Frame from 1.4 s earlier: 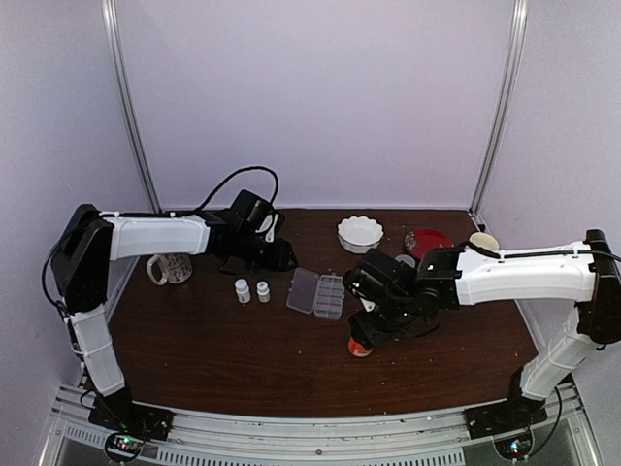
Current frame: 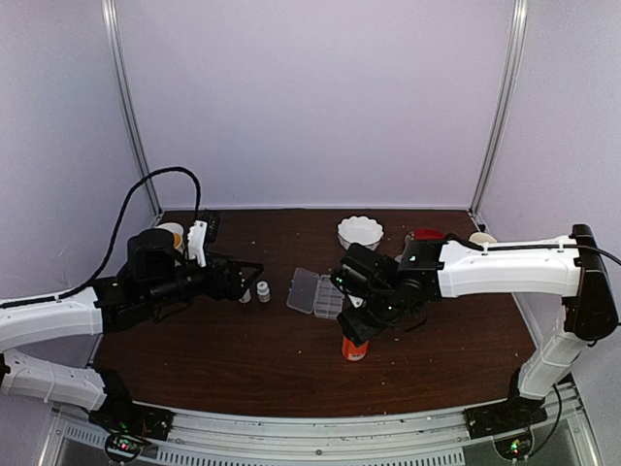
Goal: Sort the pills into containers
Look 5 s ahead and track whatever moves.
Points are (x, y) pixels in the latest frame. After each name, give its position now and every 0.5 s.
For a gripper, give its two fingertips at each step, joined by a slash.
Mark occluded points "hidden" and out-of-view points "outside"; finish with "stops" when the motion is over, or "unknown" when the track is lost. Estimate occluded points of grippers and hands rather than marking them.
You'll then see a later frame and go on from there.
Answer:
orange pill bottle: (355, 343) (352, 339) (349, 335) (346, 331) (327, 316) (317, 314) (311, 316) (300, 320) (285, 295) (276, 275) (278, 275)
orange bottle cap: hidden hidden hidden hidden (342, 297) (337, 296) (333, 298) (321, 301) (306, 279) (298, 262) (302, 265)
robot's left gripper: (233, 258)/(261, 266) (225, 264)/(255, 270) (248, 283)/(273, 294) (291, 297)/(311, 326) (302, 298)/(318, 337) (308, 303)/(318, 336) (307, 313)/(312, 336) (297, 321)/(290, 342) (278, 287)/(280, 312) (267, 269)/(275, 295) (266, 265)/(275, 290)
robot's right gripper: (347, 334)/(368, 320) (347, 336)/(369, 322) (347, 333)/(367, 320) (344, 323)/(364, 312) (334, 306)/(354, 297) (326, 305)/(344, 296) (324, 309)/(340, 300) (318, 319)/(323, 297) (312, 308)/(329, 275) (302, 256)/(333, 252) (296, 247)/(331, 257)

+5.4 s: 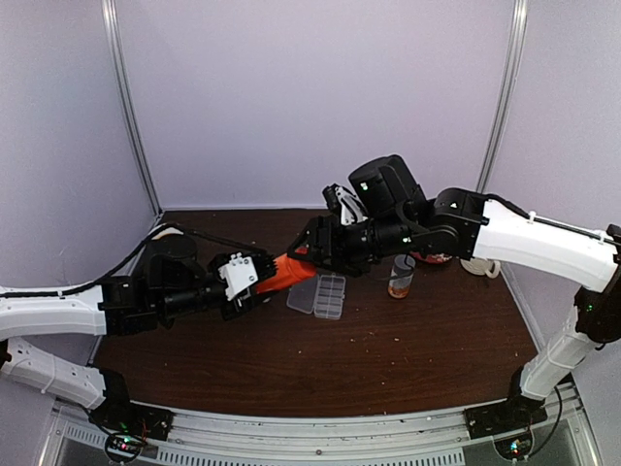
orange pill bottle: (279, 274) (279, 274) (278, 277) (287, 298) (289, 300) (285, 285) (282, 277) (282, 277) (282, 279) (286, 292) (288, 301)
orange bottle cap: (305, 263) (304, 263) (303, 266) (313, 287) (315, 289) (311, 274) (309, 266) (310, 267) (310, 269) (314, 283) (320, 292)
robot's left gripper: (267, 264)/(276, 290) (267, 263)/(276, 289) (269, 269)/(278, 295) (280, 296)/(280, 323) (284, 303)/(279, 330) (273, 276)/(278, 303) (271, 268)/(277, 296) (272, 269)/(278, 297) (273, 271)/(279, 299) (276, 284)/(279, 313) (278, 291)/(279, 320)
robot's right gripper: (289, 253)/(314, 262) (283, 257)/(310, 267) (289, 272)/(308, 275) (307, 305)/(317, 289) (327, 321)/(337, 275) (335, 260)/(361, 251) (314, 241)/(345, 252) (295, 268)/(318, 275) (300, 273)/(316, 274) (308, 300)/(313, 273) (320, 309)/(314, 275)

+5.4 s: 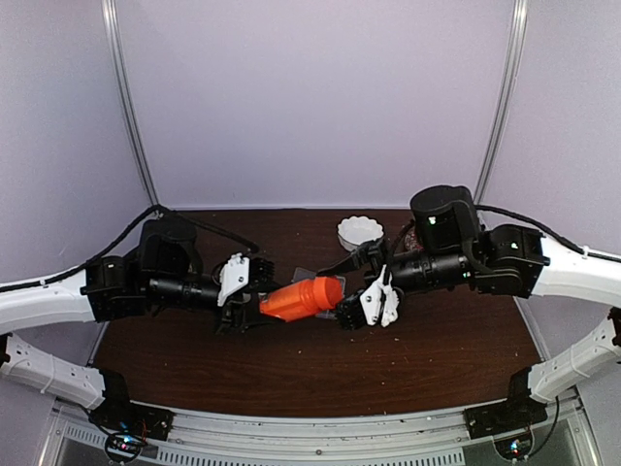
orange pill bottle: (292, 301) (294, 304) (286, 294) (287, 276) (288, 276) (287, 272) (294, 271) (304, 272) (313, 273) (315, 283) (313, 296)
orange bottle cap: (328, 292) (344, 292) (364, 335) (367, 299) hidden (382, 345) stops
robot's left gripper: (282, 292)/(283, 321) (284, 296)/(284, 324) (273, 288)/(278, 315) (272, 273)/(281, 298) (273, 273)/(282, 298) (272, 272)/(283, 296) (260, 262)/(277, 277) (281, 273)/(297, 286) (298, 274)/(315, 285) (300, 286)/(317, 295) (299, 300)/(316, 308)
robot's right gripper: (331, 306)/(320, 274) (347, 302)/(335, 273) (365, 352)/(359, 321) (359, 309)/(377, 294) (377, 350)/(395, 340) (368, 346)/(396, 331) (370, 314)/(398, 301) (374, 299)/(403, 287) (382, 308)/(416, 290) (395, 296)/(428, 280) (397, 293)/(430, 277)

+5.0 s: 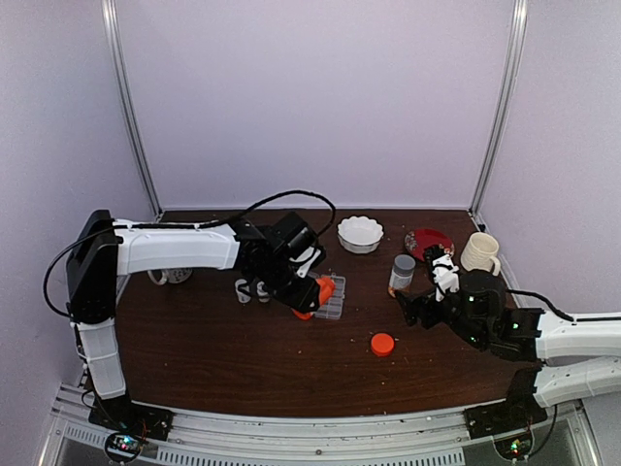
orange pill bottle: (313, 297) (310, 310) (307, 311) (307, 311) (307, 311) (307, 310) stops
robot's left gripper: (298, 300)/(316, 308) (295, 311)/(312, 319) (293, 312)/(310, 320) (294, 314)/(311, 321) (293, 312)/(311, 320) (292, 312)/(310, 320) (294, 310)/(311, 317) stops
robot's right gripper: (396, 293)/(429, 277) (396, 294)/(428, 278) (386, 289)/(418, 272) stops

